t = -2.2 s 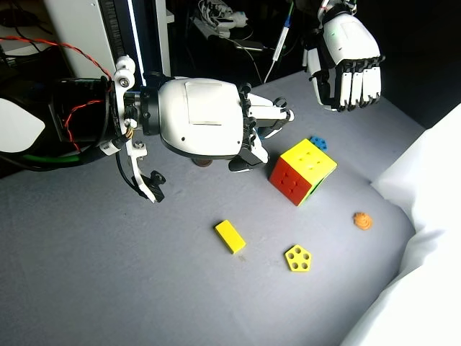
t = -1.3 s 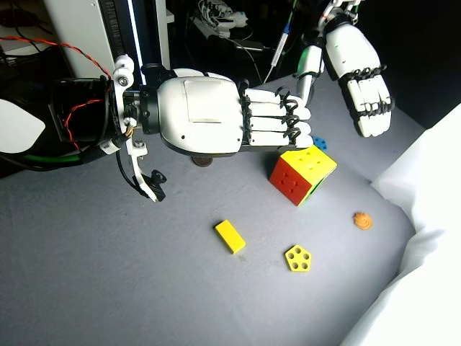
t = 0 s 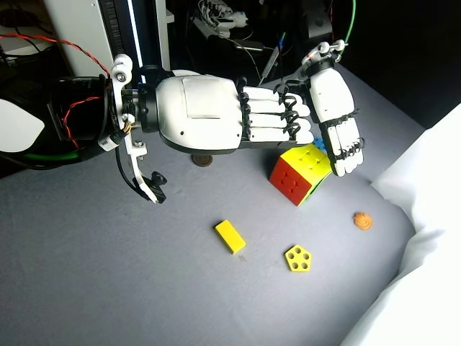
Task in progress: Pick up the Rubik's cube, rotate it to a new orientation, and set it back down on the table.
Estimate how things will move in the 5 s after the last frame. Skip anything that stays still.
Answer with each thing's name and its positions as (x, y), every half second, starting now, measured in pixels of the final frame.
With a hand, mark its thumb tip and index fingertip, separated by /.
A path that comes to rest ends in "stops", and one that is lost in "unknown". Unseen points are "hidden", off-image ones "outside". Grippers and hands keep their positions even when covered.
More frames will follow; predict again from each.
Rubik's cube: (303, 172) (303, 172) (303, 172) (303, 173) (303, 174) (303, 174) (303, 174) (294, 170) (289, 163) (289, 158) (290, 157)
left robot hand: (241, 101)/(309, 112) (241, 110)/(307, 118) (240, 123)/(301, 136) (240, 126)/(300, 140) (240, 128)/(300, 143) (240, 128)/(300, 144) (239, 129)/(299, 145) (240, 131)/(301, 147) (241, 113)/(315, 119) (239, 103)/(305, 103) (237, 112)/(288, 113)
right robot hand: (292, 128)/(339, 174) (292, 133)/(340, 179) (291, 140)/(341, 185) (290, 144)/(339, 191) (290, 145)/(339, 192) (290, 145)/(339, 192) (291, 145)/(335, 191) (283, 140)/(324, 186) (279, 131)/(322, 180) (278, 125)/(322, 175) (279, 124)/(322, 174)

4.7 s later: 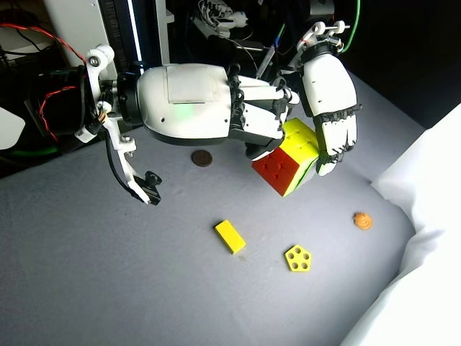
Rubik's cube: (290, 156) (290, 157) (291, 157) (293, 158) (294, 158) (295, 158) (296, 157) (297, 157) stops
left robot hand: (238, 105)/(294, 105) (237, 117)/(285, 118) (239, 126)/(284, 129) (243, 131)/(289, 134) (240, 128)/(284, 132) (240, 128)/(283, 129) (240, 130)/(282, 131) (239, 134)/(279, 135) (238, 137)/(275, 140) (237, 141)/(272, 144) (235, 144)/(266, 150)
right robot hand: (279, 124)/(321, 174) (279, 124)/(322, 174) (279, 124)/(322, 174) (281, 125)/(324, 175) (282, 125)/(325, 175) (282, 126)/(326, 175) (282, 128)/(327, 175) (282, 131)/(329, 174) (282, 133)/(330, 174) stops

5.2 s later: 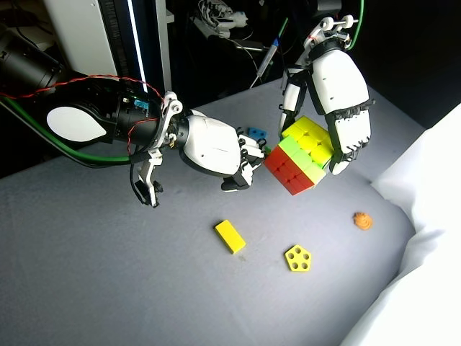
left robot hand: (235, 146)/(264, 152) (238, 144)/(269, 151) (242, 144)/(274, 150) (245, 146)/(276, 152) (245, 146)/(277, 153) (245, 147)/(277, 153) (245, 147)/(278, 154) (244, 148)/(276, 154) (243, 149)/(274, 154) (243, 155)/(274, 163) (243, 161)/(274, 171)
right robot hand: (283, 136)/(334, 173) (285, 137)/(337, 173) (286, 137)/(339, 172) stops

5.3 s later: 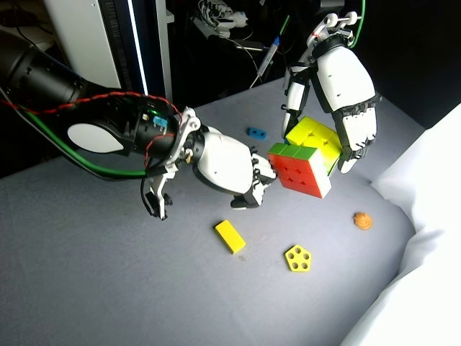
Rubik's cube: (305, 155) (303, 153) (308, 152) (304, 153) (298, 156) (292, 159) (289, 160) stops
left robot hand: (243, 164)/(274, 176) (241, 154)/(272, 162) (244, 145)/(275, 151) (246, 140)/(281, 148) (247, 135)/(288, 146) (248, 131)/(295, 144) (250, 132)/(297, 146) (252, 129)/(305, 144) (252, 129)/(308, 145) (252, 133)/(306, 149) (252, 137)/(303, 153)
right robot hand: (287, 136)/(343, 172) (285, 135)/(340, 170) (289, 132)/(343, 168) (287, 132)/(337, 169) (283, 133)/(329, 170) (278, 133)/(320, 172) (276, 134)/(317, 172) (277, 134)/(321, 174) (277, 133)/(324, 173) (275, 132)/(326, 171) (273, 132)/(327, 168)

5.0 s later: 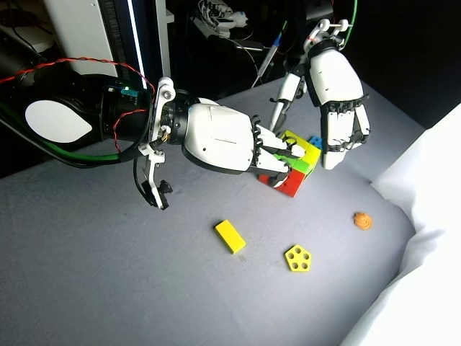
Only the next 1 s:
left robot hand: (252, 137)/(303, 153) (249, 136)/(288, 142) (249, 135)/(287, 138)
right robot hand: (273, 132)/(327, 168) (264, 108)/(300, 130) (244, 92)/(276, 110)

